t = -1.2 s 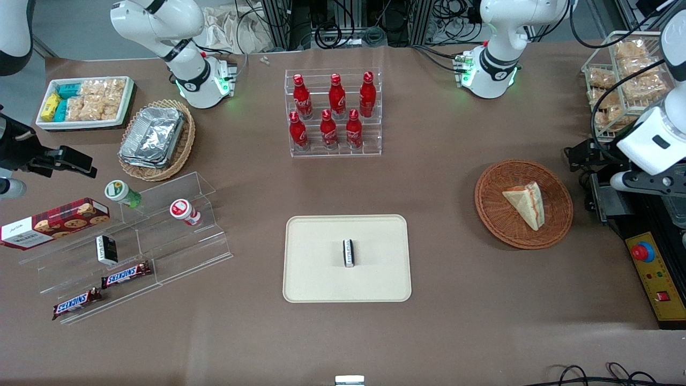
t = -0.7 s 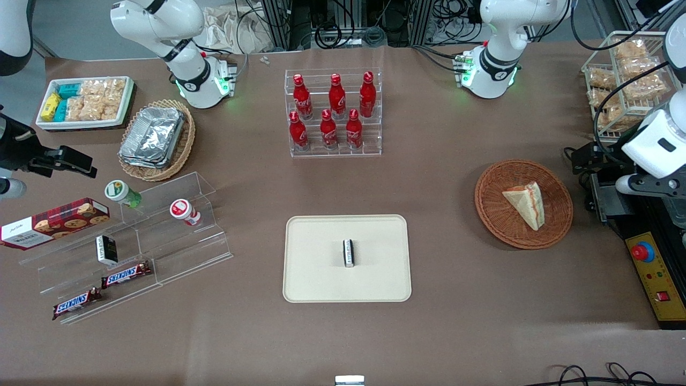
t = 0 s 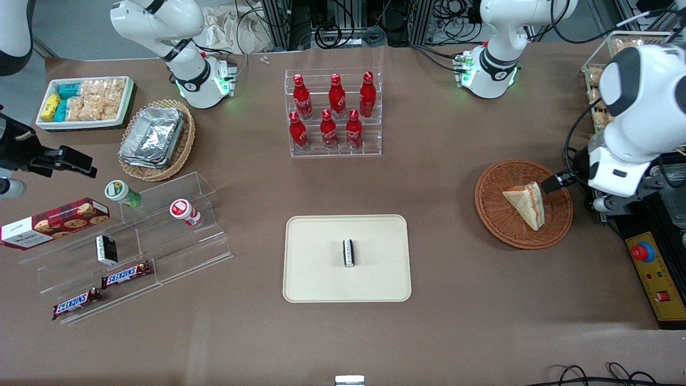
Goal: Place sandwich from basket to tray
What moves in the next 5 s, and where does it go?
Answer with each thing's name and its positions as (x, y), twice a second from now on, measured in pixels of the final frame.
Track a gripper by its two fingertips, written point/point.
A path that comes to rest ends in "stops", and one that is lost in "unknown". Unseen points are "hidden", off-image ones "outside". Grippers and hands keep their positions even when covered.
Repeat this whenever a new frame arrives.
triangular sandwich: (526, 204) (526, 204) (526, 204) (526, 204) (526, 204) (526, 204) (547, 202) (510, 209) (464, 217) (417, 225) (406, 236)
gripper: (545, 191)/(575, 177) (529, 189)/(555, 174) (525, 194)/(547, 178) (520, 198)/(541, 182) (520, 201)/(539, 185) (524, 198)/(531, 192) (543, 195)/(546, 192) (577, 181)/(583, 178) (485, 183)/(491, 182) (417, 208)/(423, 208) (397, 231)/(402, 231)

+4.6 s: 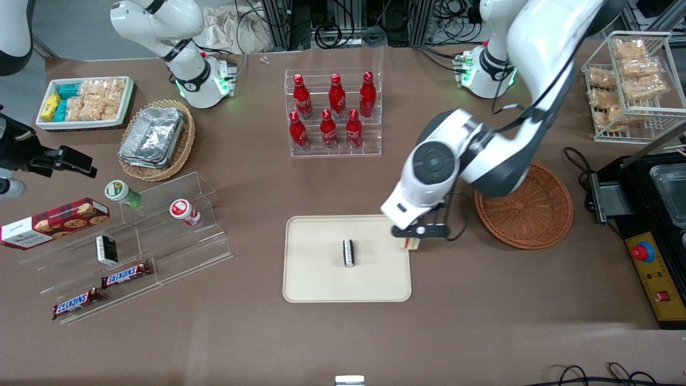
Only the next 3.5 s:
triangular sandwich: (411, 226) (405, 237) (400, 249) (396, 258) stops
gripper: (409, 211)/(415, 211) (398, 233)/(403, 233) (398, 243)/(403, 243) (387, 248)/(405, 247) (381, 253)/(412, 249) (436, 250)/(471, 238) (527, 218)/(567, 210) (564, 187)/(606, 189)

